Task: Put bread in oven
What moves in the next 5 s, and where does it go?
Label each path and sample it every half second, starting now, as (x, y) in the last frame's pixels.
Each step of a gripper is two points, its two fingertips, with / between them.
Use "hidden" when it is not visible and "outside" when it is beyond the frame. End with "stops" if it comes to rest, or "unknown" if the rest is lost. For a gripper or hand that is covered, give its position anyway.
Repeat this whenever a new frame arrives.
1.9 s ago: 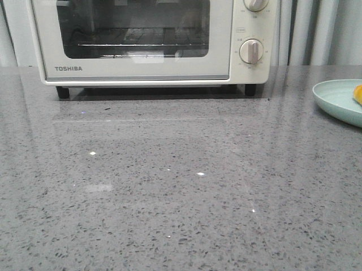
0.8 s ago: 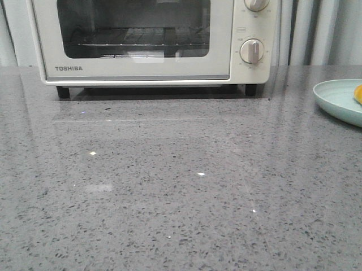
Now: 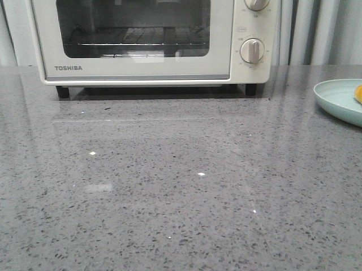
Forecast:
glass oven door: (135, 35) (135, 35) (135, 35) (135, 35) (135, 35) (135, 35) (135, 36) (133, 43) (130, 62) (127, 97) (127, 104)
left gripper: outside outside outside outside outside outside outside outside (107, 71)/(99, 66) (91, 112)/(83, 104) outside

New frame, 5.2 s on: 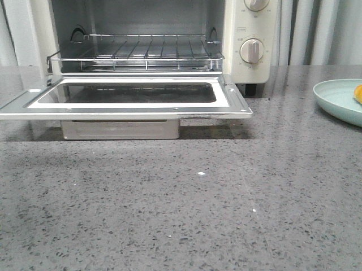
golden croissant: (359, 94) (359, 94) (360, 92) hidden hidden hidden (133, 6) (135, 20) (150, 30) (149, 36) (149, 36)
right gripper: outside outside outside outside outside outside (159, 19)/(168, 8) (162, 34)/(171, 21) (171, 45)/(183, 28) (158, 55)/(189, 21) (144, 31)/(178, 6)

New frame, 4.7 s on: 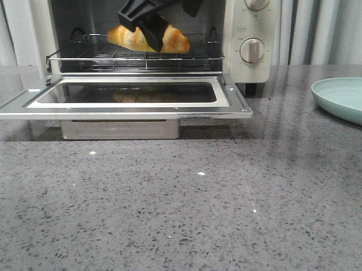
right gripper: (158, 51)/(193, 16) (134, 18)/(169, 0) outside outside outside outside outside outside outside outside outside

